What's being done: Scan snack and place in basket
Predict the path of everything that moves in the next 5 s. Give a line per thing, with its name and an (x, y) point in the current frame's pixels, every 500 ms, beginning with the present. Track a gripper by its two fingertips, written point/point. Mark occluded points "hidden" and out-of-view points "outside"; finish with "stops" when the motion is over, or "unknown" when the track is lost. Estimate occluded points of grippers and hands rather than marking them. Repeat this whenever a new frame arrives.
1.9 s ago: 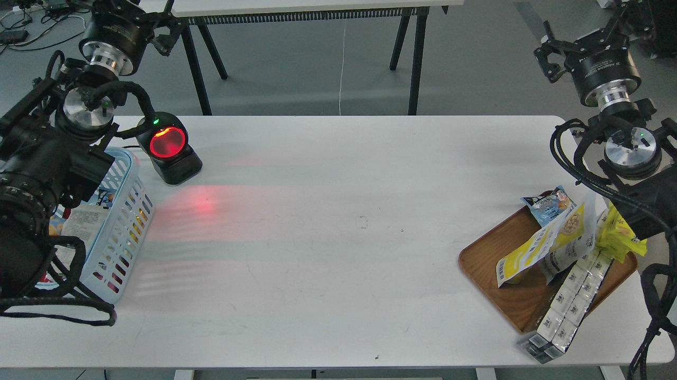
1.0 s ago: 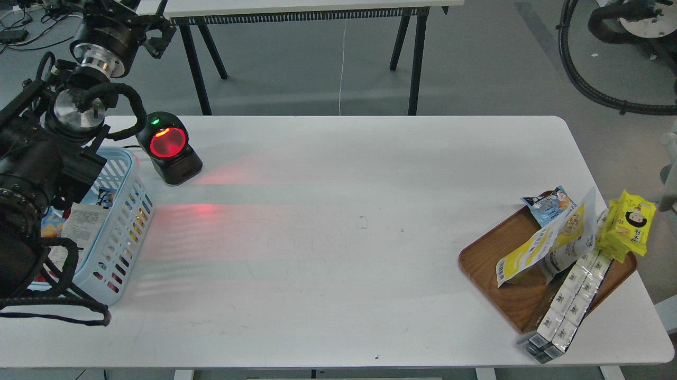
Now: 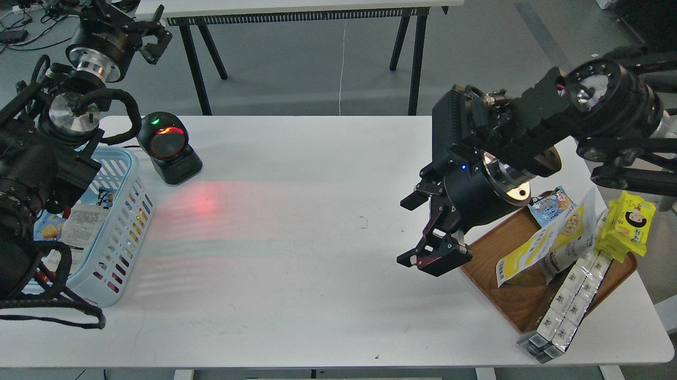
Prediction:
yellow and white snack pouch: (533, 249) (533, 249) (533, 249) (533, 249) (533, 241) (528, 236) (522, 232) (458, 185) (380, 196) (333, 217) (319, 229)
robot's right gripper: (407, 256)/(410, 204) (497, 264)/(492, 219) (517, 270)/(514, 229) (523, 261)/(521, 220) (530, 249)/(531, 209) (535, 237)/(537, 211) (534, 220)/(534, 220) (490, 171)/(490, 171) (394, 173)/(394, 173) (341, 199)/(341, 199) (326, 215)/(326, 214)

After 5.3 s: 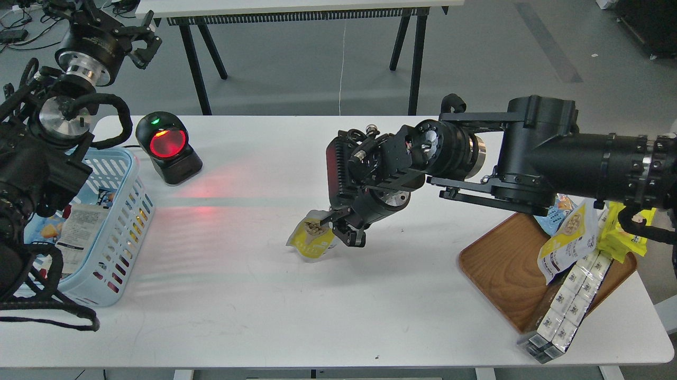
yellow and white snack pouch: (315, 234) (324, 228) (325, 228) (325, 228) (325, 228) (325, 228) (325, 228) (325, 228) (325, 226) (328, 218) (330, 211)
robot's left gripper: outside/(157, 19) outside/(155, 19) outside/(148, 13) outside outside (314, 39)/(280, 38) (346, 149)/(319, 113) (326, 206)/(309, 165) (329, 216)/(317, 185) (322, 201)/(317, 191) (320, 197)/(320, 197)
robot's right gripper: (325, 221)/(325, 215) (329, 218)/(328, 190) (330, 174)/(344, 126) (379, 59)/(404, 62) outside outside/(504, 0) outside/(521, 20) outside/(517, 27) outside/(517, 28) (576, 1)/(517, 33) (578, 1)/(519, 33)

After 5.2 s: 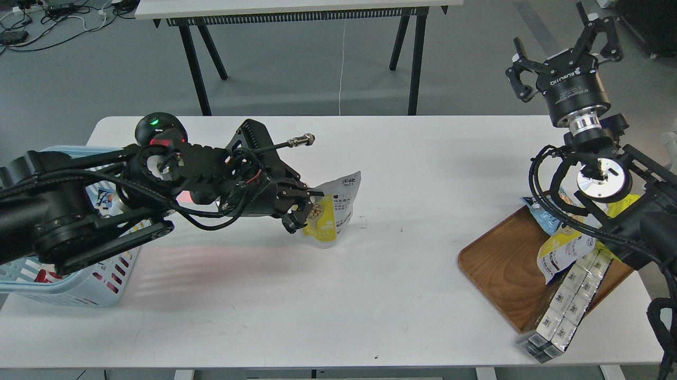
yellow and white snack pouch: (331, 208) (286, 190) (238, 172) (236, 166) (238, 166) (232, 164) (172, 148) (91, 141) (71, 166) (57, 193) (71, 208)
robot's left gripper: (319, 192)/(319, 192) (246, 164)/(246, 164) (224, 155)/(224, 155) (222, 149)/(222, 149) (222, 148)/(222, 148) (219, 148)/(219, 148) (161, 126)/(161, 126) (60, 128)/(60, 128) (17, 157)/(17, 157) (32, 173)/(21, 169) (31, 85)/outside

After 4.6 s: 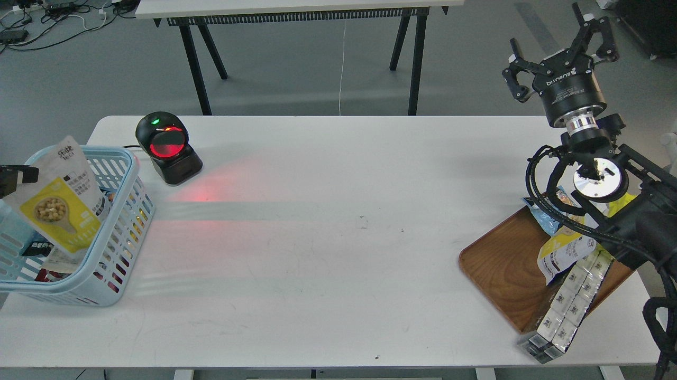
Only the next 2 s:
yellow and white snack pouch: (58, 196) (72, 210) (77, 214) stops
robot's left gripper: (34, 173)/(20, 169) (29, 66)/outside outside outside outside/(182, 14)
robot's right gripper: outside/(519, 32) outside/(522, 28) outside outside outside/(543, 9)

